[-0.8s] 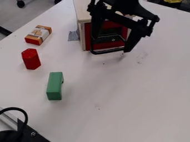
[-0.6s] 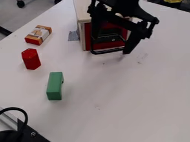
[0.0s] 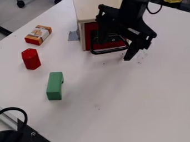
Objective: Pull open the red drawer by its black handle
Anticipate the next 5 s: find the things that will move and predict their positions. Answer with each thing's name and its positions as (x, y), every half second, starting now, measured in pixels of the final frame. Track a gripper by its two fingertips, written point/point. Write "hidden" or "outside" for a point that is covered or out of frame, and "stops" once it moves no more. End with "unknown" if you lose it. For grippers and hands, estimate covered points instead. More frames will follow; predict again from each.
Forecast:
black robot gripper: (101, 43)/(126, 59) (104, 42)/(124, 57) (104, 41)/(119, 55) (102, 39)/(115, 53) (99, 40)/(109, 56) (98, 42)/(108, 60) (103, 42)/(112, 60) (108, 41)/(116, 59) (111, 43)/(118, 59) (113, 48)/(118, 60) (115, 53)/(117, 62)

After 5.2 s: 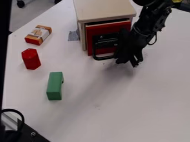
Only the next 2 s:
red drawer with black handle: (106, 33) (106, 38) (105, 43) (105, 46) (106, 48)
black robot gripper: (115, 55)/(117, 62) (115, 63)/(117, 70) (114, 69)/(115, 76) (114, 74)/(115, 81) (116, 76)/(117, 84)

